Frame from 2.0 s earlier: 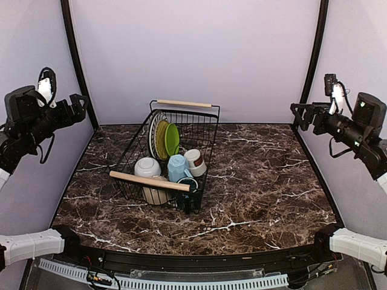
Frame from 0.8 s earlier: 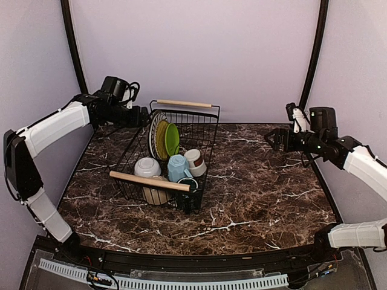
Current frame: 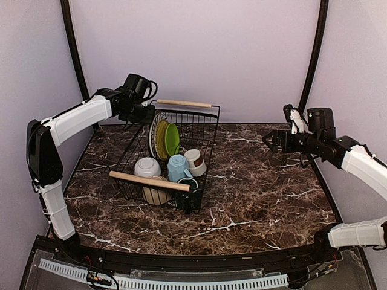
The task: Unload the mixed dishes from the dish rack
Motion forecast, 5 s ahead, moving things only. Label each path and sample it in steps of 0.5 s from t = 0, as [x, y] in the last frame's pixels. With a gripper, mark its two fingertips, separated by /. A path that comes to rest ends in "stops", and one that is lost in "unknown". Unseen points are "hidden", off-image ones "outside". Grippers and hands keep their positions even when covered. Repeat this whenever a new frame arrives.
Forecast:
gray reindeer plate: [154, 134] [154, 134] [154, 134] [154, 134] [153, 134] [153, 134] [151, 131] [148, 123] [146, 109] [140, 89] [173, 116]
robot's left gripper: [144, 118]/[153, 118] [146, 117]/[152, 118] [146, 117]/[152, 119] [146, 122]/[152, 124] [147, 120]/[149, 121] [149, 120]/[150, 120] [148, 116]/[149, 117] [144, 105]/[145, 106] [143, 97]/[145, 98] [125, 75]/[126, 75] [148, 108]/[148, 107]
robot's right gripper: [263, 139]/[282, 138] [263, 139]/[281, 139] [262, 139]/[281, 139] [262, 139]/[281, 138] [262, 139]/[281, 138] [262, 139]/[281, 139] [262, 139]/[280, 139] [261, 139]/[280, 139] [260, 139]/[278, 139] [258, 140]/[275, 142] [243, 143]/[256, 146]

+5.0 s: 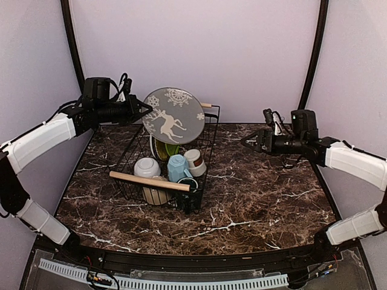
gray reindeer plate: [174, 116] [208, 125] [211, 133] [228, 142] [260, 150] [243, 203] [235, 220] stops
robot's left gripper: [150, 109]/[151, 108] [184, 118]/[184, 117] [187, 124]/[187, 123] [189, 128]/[195, 119] [176, 126]/[188, 118] [172, 127]/[186, 121] [170, 129]/[185, 124] [165, 131]/[182, 126] [142, 118]/[165, 117] [146, 112]/[164, 115] [149, 117]/[159, 119]
robot's right gripper: [241, 142]/[253, 146] [231, 134]/[235, 141] [233, 135]/[234, 138] [250, 148]/[250, 149] [281, 158]/[282, 158] [263, 204]/[263, 204] [255, 217]/[256, 217] [254, 206]/[265, 213] [261, 180]/[278, 187] [262, 173]/[278, 179] [260, 173]/[275, 179]

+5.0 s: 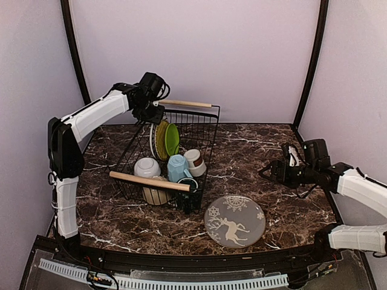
white plate with blue stripes: [158, 136] [158, 136] [157, 136] [157, 136] [153, 131] [145, 119] [140, 108] [174, 115] [205, 132] [215, 142] [218, 150]
robot's left gripper: [149, 117]/[159, 119] [150, 120]/[156, 122] [153, 121]/[155, 122] [154, 120]/[156, 121] [153, 116]/[155, 117] [142, 99]/[144, 100] [124, 93]/[127, 93] [150, 108]/[151, 107] [183, 122]/[184, 121] [192, 131]/[193, 130] [197, 137]/[198, 136]
robot's right gripper: [260, 173]/[275, 179] [259, 174]/[274, 180] [258, 175]/[273, 181] [258, 175]/[273, 182] [257, 175]/[272, 182] [256, 176]/[270, 183] [254, 176]/[267, 184] [252, 174]/[263, 181] [249, 141]/[253, 149] [241, 137]/[242, 144] [236, 146]/[237, 149]

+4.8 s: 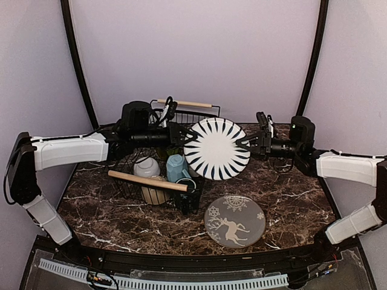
white plate with blue stripes: [217, 149] [219, 153] [231, 169] [246, 188] [239, 205] [237, 214] [237, 215] stops
robot's left gripper: [195, 137]/[197, 136] [195, 135]/[201, 133] [188, 132]/[203, 128] [184, 127]/[199, 122] [184, 128]/[199, 124] [183, 128]/[198, 124] [182, 129]/[198, 125] [179, 128]/[196, 125] [178, 128]/[196, 126] [178, 128]/[196, 125] [161, 126]/[182, 125]
robot's right gripper: [236, 143]/[237, 147] [237, 150]/[238, 151] [271, 145]/[271, 146] [265, 181]/[266, 182] [253, 202]/[254, 203] [251, 205]/[253, 206] [250, 206]/[259, 210] [242, 208]/[257, 209] [241, 212]/[260, 210] [245, 210]/[266, 207] [246, 200]/[267, 198]

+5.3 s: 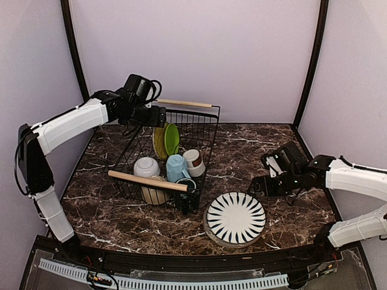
yellow woven plate: [162, 140] [162, 140] [162, 140] [162, 140] [162, 140] [160, 134] [155, 122] [167, 109] [201, 120] [222, 139] [228, 146]
robot's left gripper: [144, 119]/[165, 120] [149, 126]/[162, 129] [154, 130]/[159, 131] [155, 127]/[158, 128] [157, 128]/[159, 128] [155, 122]/[157, 122] [150, 110]/[151, 111] [146, 93]/[147, 93] [183, 111]/[184, 110] [206, 129]/[207, 129] [211, 134]/[212, 134]
robot's right gripper: [248, 192]/[270, 190] [255, 185]/[277, 185] [255, 186]/[278, 185] [255, 186]/[278, 185] [255, 186]/[277, 185] [255, 186]/[277, 185] [254, 186]/[276, 186] [251, 183]/[273, 183] [242, 146]/[253, 152] [244, 144]/[245, 149] [247, 147]/[247, 147]

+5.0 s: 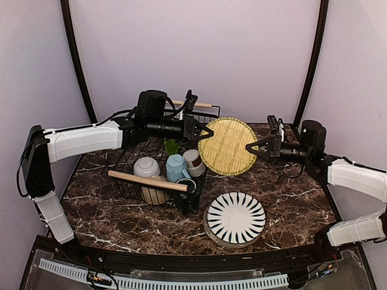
yellow woven plate: [228, 146] [237, 158] [242, 183] [240, 207] [236, 216] stops
robot's left gripper: [211, 134]/[212, 134] [205, 135]/[215, 131] [199, 133]/[212, 130] [198, 132]/[211, 129] [198, 132]/[211, 128] [197, 132]/[211, 128] [184, 133]/[201, 133] [154, 121]/[174, 123] [159, 129]/[175, 133] [163, 136]/[169, 138] [167, 134]/[169, 135]
robot's right gripper: [247, 147]/[247, 148] [256, 153]/[257, 154] [262, 182]/[263, 183] [254, 204]/[254, 204] [249, 208]/[252, 209] [250, 206]/[260, 209] [251, 194]/[267, 198] [259, 167]/[278, 173] [272, 159]/[288, 165] [263, 166]/[279, 171] [262, 166]/[278, 172]

